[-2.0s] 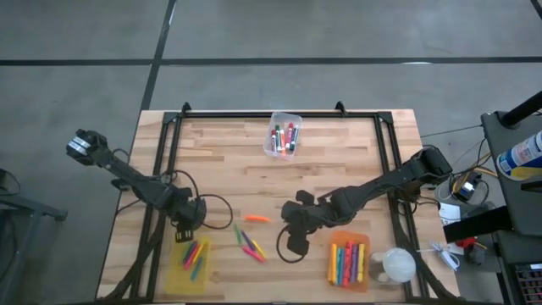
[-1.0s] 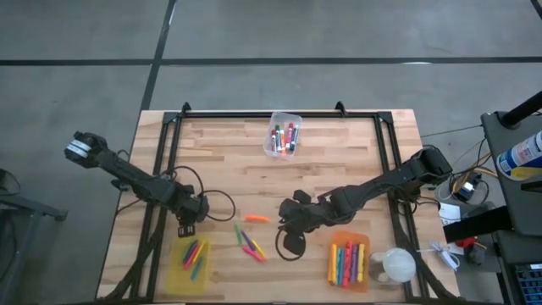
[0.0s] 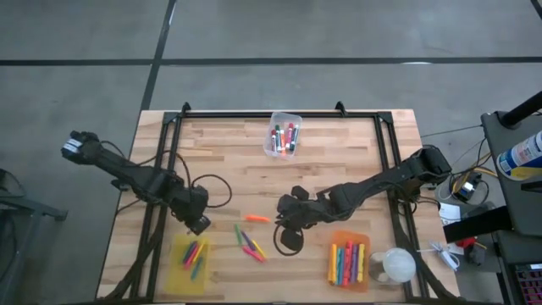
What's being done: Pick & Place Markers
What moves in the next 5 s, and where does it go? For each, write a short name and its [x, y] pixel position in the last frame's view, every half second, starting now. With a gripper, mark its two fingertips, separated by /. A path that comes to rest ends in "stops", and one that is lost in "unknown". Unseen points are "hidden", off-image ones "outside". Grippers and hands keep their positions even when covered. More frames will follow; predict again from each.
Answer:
orange highlighter: [257, 219] [257, 219] [257, 219] [257, 219] [257, 219] [257, 219] [257, 219] [257, 219] [257, 217] [245, 210] [229, 204]
robot's left gripper: [198, 225]/[199, 225] [189, 251]/[190, 252] [187, 256]/[189, 256] [186, 255]/[193, 257] [202, 249]/[207, 253] [213, 230]/[214, 238] [212, 202]/[214, 210] [212, 201]/[214, 209] [212, 201]/[213, 209] [211, 197]/[213, 205] [210, 189]/[213, 200]
robot's right gripper: [275, 222]/[276, 219] [276, 222]/[277, 218] [277, 221]/[277, 217] [276, 218]/[276, 214] [265, 216]/[266, 212] [261, 221]/[263, 212] [258, 222]/[259, 213] [260, 222]/[261, 215] [261, 220]/[262, 216] [256, 215]/[257, 214] [234, 208]/[234, 207]

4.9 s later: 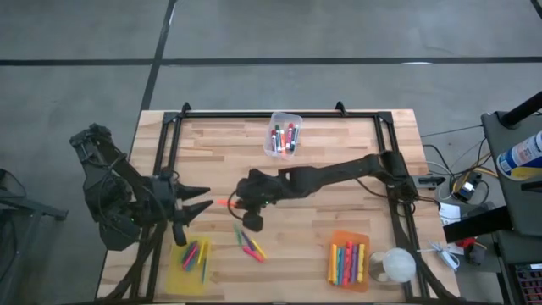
orange highlighter: [230, 203] [224, 208] [221, 202] [219, 202] [217, 203] [215, 204] [214, 205] [198, 232] [189, 253] [192, 254] [193, 255]
robot's left gripper: [210, 190]/[213, 200] [208, 192]/[210, 204] [207, 191]/[209, 203] [210, 196]/[212, 208] [210, 199]/[212, 210] [211, 201]/[212, 207] [211, 201]/[211, 205] [193, 228]/[193, 231] [183, 255]/[185, 257] [180, 259]/[182, 261] [179, 258]/[184, 264]
robot's right gripper: [237, 208]/[237, 206] [237, 209]/[237, 208] [229, 203]/[229, 202] [225, 204]/[225, 202] [224, 204]/[224, 203] [224, 204]/[224, 203] [221, 206]/[221, 199] [236, 216]/[235, 201] [246, 218]/[248, 204] [245, 222]/[249, 209] [246, 223]/[250, 210]

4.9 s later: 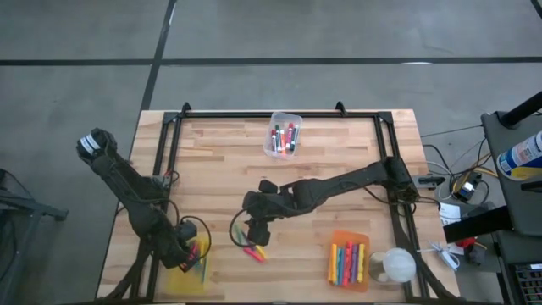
yellow marker: [258, 249] [258, 249] [258, 249] hidden hidden hidden hidden [228, 222] [226, 221] stops
pink highlighter: [253, 254] [253, 254] [253, 254] [253, 254] [250, 257] [245, 258] stops
robot's left gripper: [182, 257]/[186, 261] [188, 263]/[192, 269] [207, 224]/[206, 232] [207, 224]/[206, 232] [206, 227]/[205, 236] [206, 228]/[205, 236] [208, 216]/[208, 225] [209, 209]/[209, 220] [216, 212]/[217, 223] [218, 214]/[219, 225] [219, 218]/[219, 222]
robot's right gripper: [245, 222]/[248, 209] [250, 236]/[255, 226] [258, 245]/[262, 235] [255, 254]/[260, 243] [257, 255]/[261, 244] [263, 246]/[263, 244] [254, 238]/[254, 237] [233, 224]/[233, 222] [227, 222]/[227, 220] stops

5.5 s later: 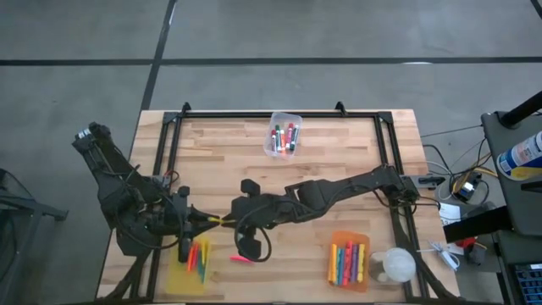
yellow marker: [221, 220] [204, 233] [188, 247] [192, 258] [196, 261] [196, 263] [195, 266] stops
robot's left gripper: [219, 220]/[219, 222] [213, 222]/[213, 224] [188, 239]/[189, 241] [185, 261]/[186, 263] [184, 261]/[185, 263] [183, 261]/[186, 266] [201, 248]/[203, 252] [208, 237]/[205, 243] [200, 236]/[194, 242] [183, 257]/[175, 262] [181, 258]/[172, 263]
robot's right gripper: [223, 223]/[223, 221] [235, 228]/[235, 213] [247, 231]/[249, 215] [249, 232]/[251, 218] [246, 233]/[248, 218] [246, 233]/[248, 219] [247, 244]/[249, 230] [251, 243]/[256, 230] [238, 257]/[241, 244] [240, 265]/[243, 252] [250, 268]/[251, 256]

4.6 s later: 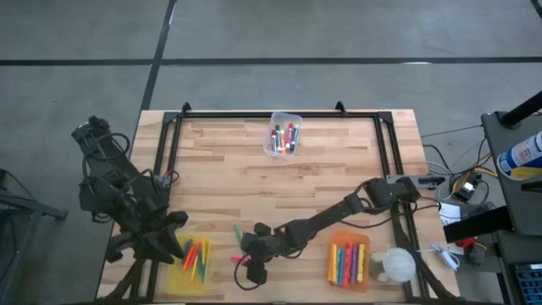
pink highlighter: [242, 258] [242, 258] [241, 257] [241, 256] [241, 254] stops
purple marker: [245, 243] [245, 243] [245, 243] [244, 243] [243, 240] [243, 234] stops
robot's right gripper: [243, 265]/[245, 252] [251, 269]/[252, 258] [249, 262]/[251, 253] [246, 262]/[247, 254] [248, 252]/[249, 249] [248, 253]/[248, 253] [248, 257]/[248, 256] [243, 257]/[244, 248] [246, 255]/[247, 247] [248, 250]/[249, 245] [250, 252]/[250, 252]

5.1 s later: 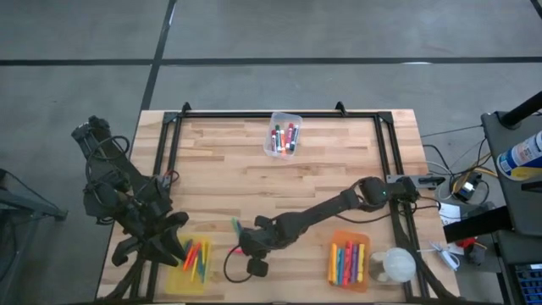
pink highlighter: [243, 251] hidden hidden [243, 250] [235, 249] [217, 273] stops
robot's left gripper: [184, 259]/[177, 264] [185, 259]/[178, 265] [185, 260]/[178, 265] [185, 260]/[179, 265] [190, 253]/[184, 258] [199, 240]/[194, 247] [202, 234]/[198, 241] stops
robot's right gripper: [250, 252]/[250, 251] [242, 258]/[242, 256] [245, 259]/[246, 249] [249, 254]/[250, 250] [242, 251]/[242, 250] [241, 241]/[241, 240] [245, 238]/[251, 231] [243, 235]/[248, 230] [249, 229]/[253, 224] [239, 228]/[244, 223] [239, 234]/[247, 227]

